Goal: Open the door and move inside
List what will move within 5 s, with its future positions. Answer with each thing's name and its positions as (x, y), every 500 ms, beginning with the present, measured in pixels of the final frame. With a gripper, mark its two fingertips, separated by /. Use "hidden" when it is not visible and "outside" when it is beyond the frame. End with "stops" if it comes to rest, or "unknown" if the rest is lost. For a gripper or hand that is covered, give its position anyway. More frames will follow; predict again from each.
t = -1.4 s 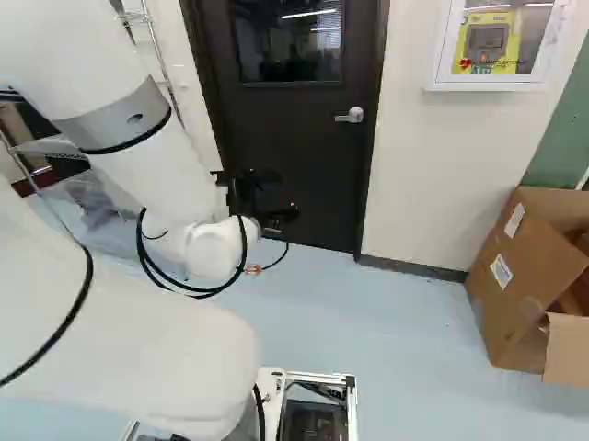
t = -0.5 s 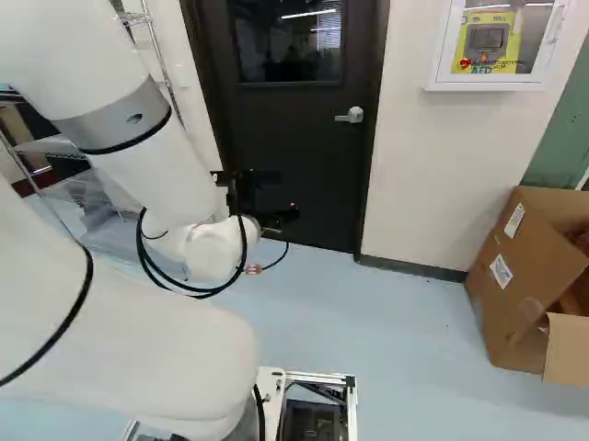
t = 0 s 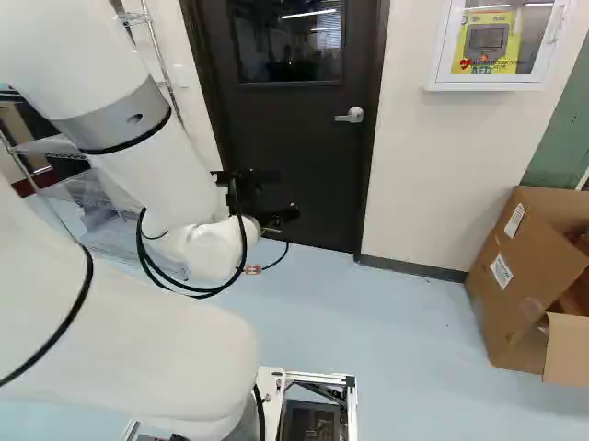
dark door with window and silver lever handle: (291, 116) (291, 116) (291, 117) (290, 118) (286, 121) (274, 124) (249, 128) (224, 131) (224, 136) stops

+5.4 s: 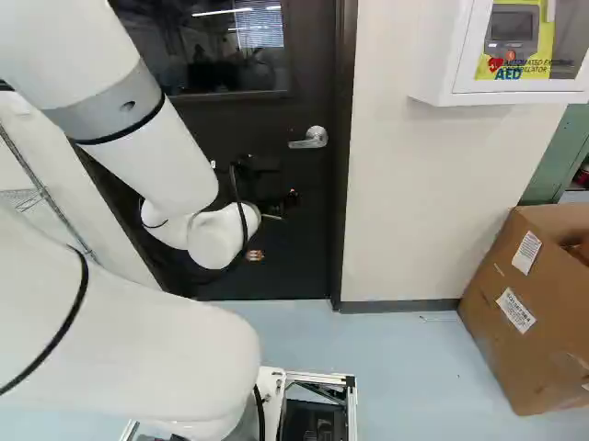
black robot gripper: (291, 195)/(297, 199) (291, 180)/(298, 185) (292, 166)/(298, 170) (292, 150)/(298, 155) (292, 138)/(299, 143) (293, 129)/(299, 134) (294, 131)/(301, 136) (295, 139)/(301, 143) (295, 152)/(302, 156) (296, 165)/(302, 170) (297, 170)/(304, 175)

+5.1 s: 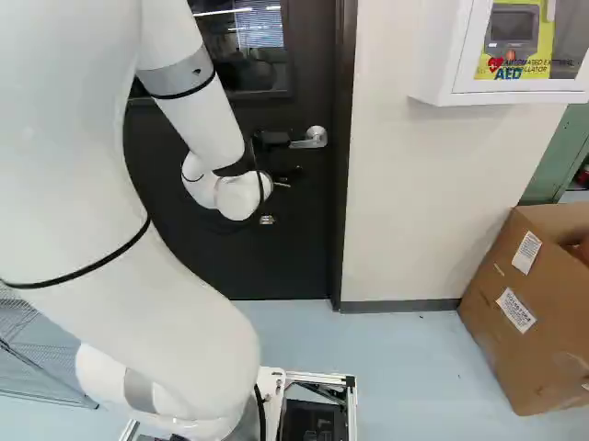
black robot gripper: (297, 171)/(304, 175) (297, 169)/(304, 174) (296, 160)/(303, 164) (297, 150)/(304, 155) (298, 140)/(304, 145) (299, 131)/(305, 135) (301, 137)/(307, 141) (303, 147)/(309, 151) (305, 155)/(312, 160) (307, 162)/(314, 167) (308, 162)/(315, 166)

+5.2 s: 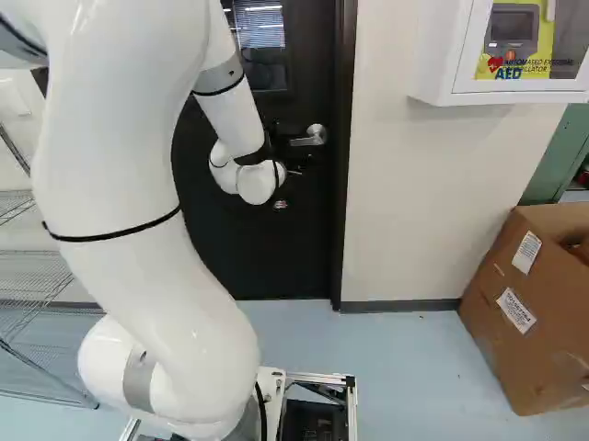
black robot gripper: (308, 159)/(315, 164) (306, 154)/(312, 159) (302, 150)/(308, 154) (302, 146)/(308, 150) (304, 144)/(310, 147) (305, 142)/(310, 145) (300, 143)/(306, 147) (295, 145)/(301, 149) (287, 146)/(292, 150) (279, 147)/(285, 151) (274, 149)/(281, 152)

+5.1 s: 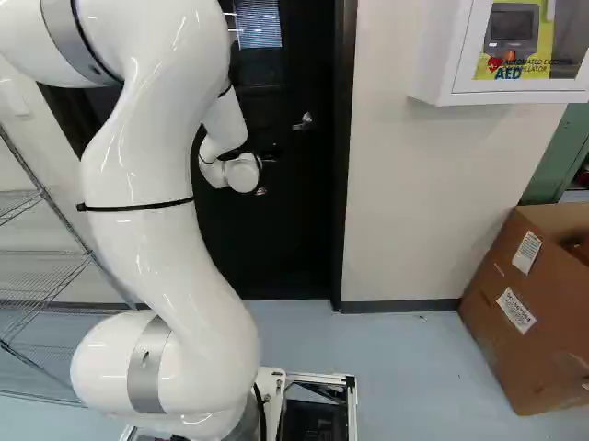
dark door with window and silver lever handle: (222, 130) (222, 130) (222, 130) (222, 130) (222, 130) (222, 131) (221, 131) (203, 136) (181, 141) (158, 147) (149, 150)
black robot gripper: (273, 149)/(280, 152) (271, 152)/(277, 157) (269, 157)/(276, 162) (271, 162)/(277, 167) (274, 168)/(281, 172) stops

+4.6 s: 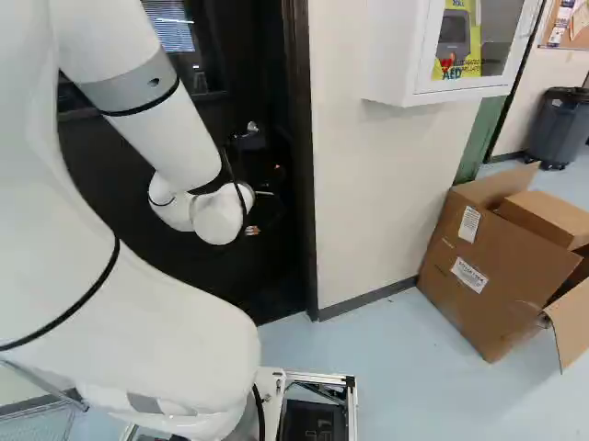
dark door with window and silver lever handle: (155, 148) (147, 151) (151, 152) (160, 153) (164, 153) (166, 153) (168, 153) (168, 153) (168, 153) (168, 152) (163, 150)
black robot gripper: (276, 171)/(283, 175) (276, 171)/(283, 175) (276, 171)/(283, 175) (276, 171)/(283, 175) (277, 170)/(283, 175) (278, 170)/(284, 174) (279, 169)/(285, 174) (277, 167)/(284, 171) (275, 164)/(281, 168) (269, 161)/(275, 165) (258, 158)/(265, 163)

